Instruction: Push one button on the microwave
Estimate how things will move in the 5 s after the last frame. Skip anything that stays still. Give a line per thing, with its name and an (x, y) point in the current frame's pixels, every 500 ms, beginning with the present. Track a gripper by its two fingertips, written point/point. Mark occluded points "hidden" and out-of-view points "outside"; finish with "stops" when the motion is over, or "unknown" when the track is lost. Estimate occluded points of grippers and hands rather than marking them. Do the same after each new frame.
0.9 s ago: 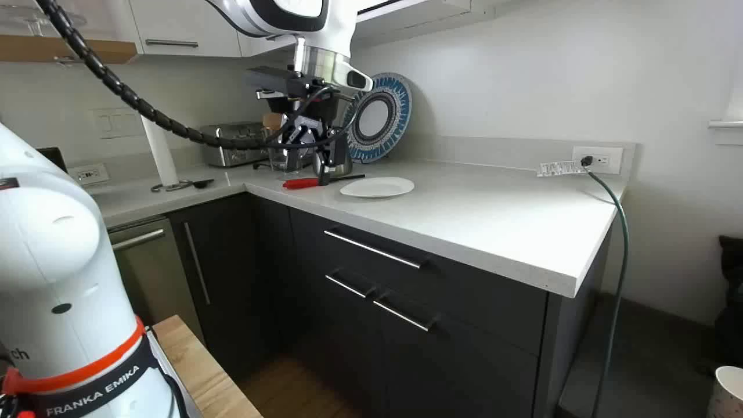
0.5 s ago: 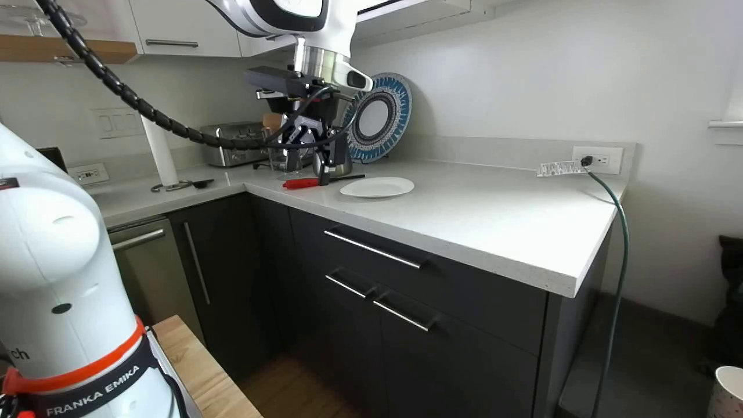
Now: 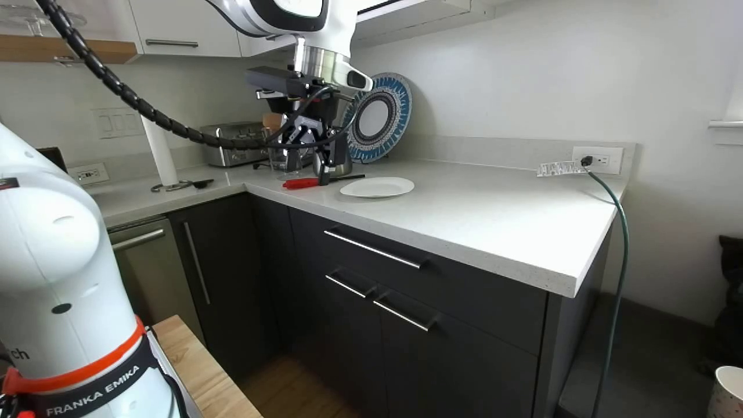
gripper: (323, 185)/(292, 172) (329, 125)/(295, 125) (301, 9)/(272, 22) outside outside outside outside outside stops

